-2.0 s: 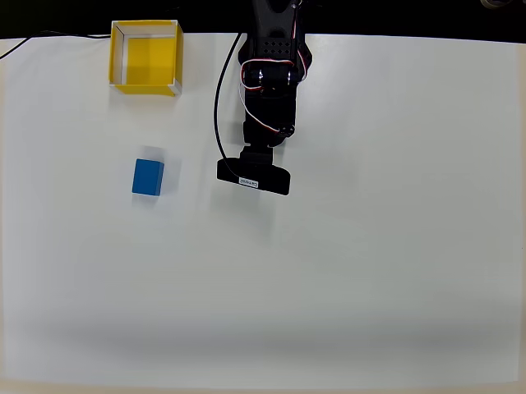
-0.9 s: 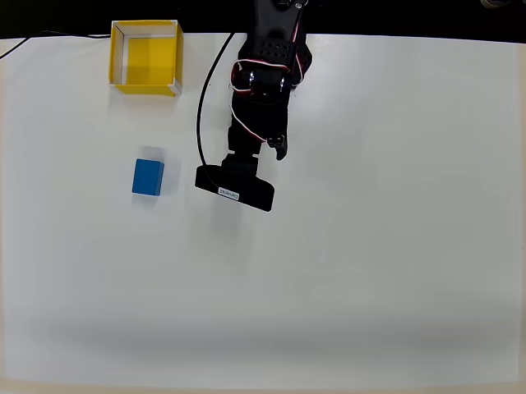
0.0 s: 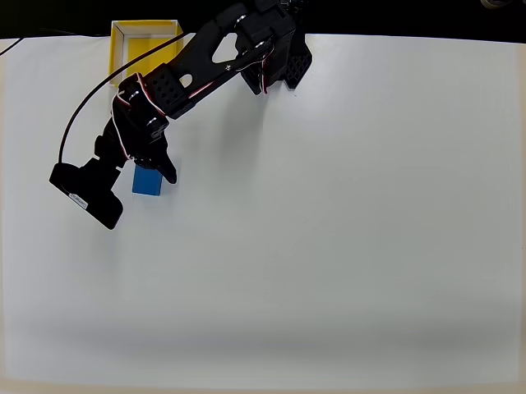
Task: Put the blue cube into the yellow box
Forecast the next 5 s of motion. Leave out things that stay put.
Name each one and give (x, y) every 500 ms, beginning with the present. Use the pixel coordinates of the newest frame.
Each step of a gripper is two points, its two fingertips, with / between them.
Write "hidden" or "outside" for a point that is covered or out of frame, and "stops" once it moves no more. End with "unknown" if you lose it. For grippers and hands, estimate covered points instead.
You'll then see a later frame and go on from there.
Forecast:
blue cube: (148, 177) (148, 177) (148, 177) (148, 177) (147, 178) (146, 180) (120, 176) (87, 97) (87, 37) (100, 22) (115, 26)
gripper: (124, 157)/(169, 183) (119, 162)/(162, 187) (119, 175)/(159, 200) (134, 171)/(173, 195) (140, 168)/(164, 183) (138, 173)/(155, 184) (117, 174)/(133, 189) (84, 93)/(91, 115) (97, 8)/(93, 30) (109, 15)/(104, 36) (127, 17)/(123, 39)

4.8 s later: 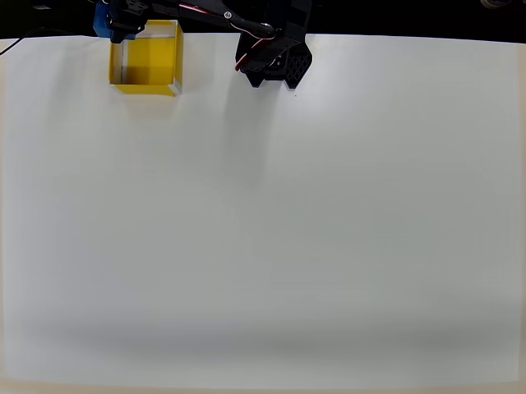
blue cube: (109, 23) (123, 30) (125, 33) (125, 39) (131, 48) (138, 56) (144, 64) stops
gripper: (120, 14)/(115, 36) (136, 23)/(133, 44) (128, 24)/(124, 45) (131, 30)/(127, 51) (143, 44)/(141, 64) (147, 44)/(143, 76) (137, 23)/(134, 56) (140, 55)/(149, 90) (182, 149)/(185, 151) (254, 178)/(254, 178) (260, 165)/(260, 165)

